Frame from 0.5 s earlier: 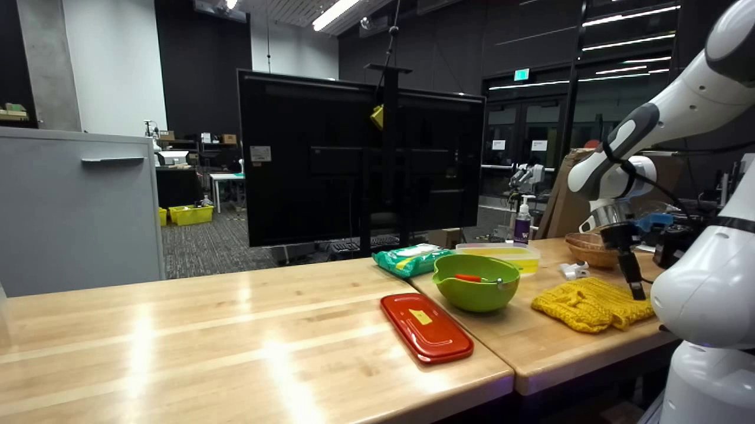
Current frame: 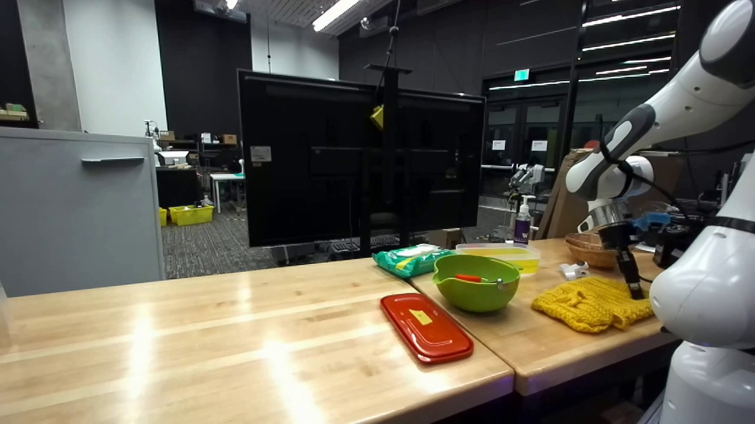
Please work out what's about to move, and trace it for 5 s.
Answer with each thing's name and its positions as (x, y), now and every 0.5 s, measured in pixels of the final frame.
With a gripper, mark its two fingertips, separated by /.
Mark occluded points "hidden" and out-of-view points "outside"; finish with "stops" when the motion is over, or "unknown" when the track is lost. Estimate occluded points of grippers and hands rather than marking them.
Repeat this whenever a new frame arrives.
yellow knitted cloth: (593, 304) (601, 296) (608, 288) (613, 284) (616, 282) (616, 282) (614, 283) (612, 286) (610, 289) (609, 295) (609, 302)
gripper: (639, 299)/(639, 299) (636, 284)/(636, 285) (638, 265)/(638, 265) (646, 253)/(646, 254) (643, 251)/(643, 251) (641, 251)/(641, 252) (634, 253)/(634, 254) (621, 255)/(621, 256) (617, 264)/(617, 265) (616, 276)/(616, 277) (613, 289)/(613, 290)

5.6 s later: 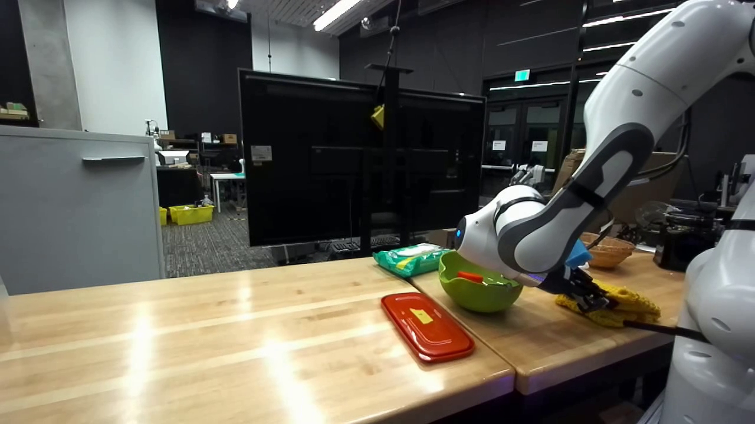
gripper: (609, 299)/(612, 303) (603, 290)/(616, 311) (598, 286)/(616, 314) (598, 282)/(614, 305) (595, 264)/(605, 282) (592, 246)/(597, 254) (586, 226)/(586, 229) (573, 204)/(568, 207) (568, 186)/(556, 189) stops

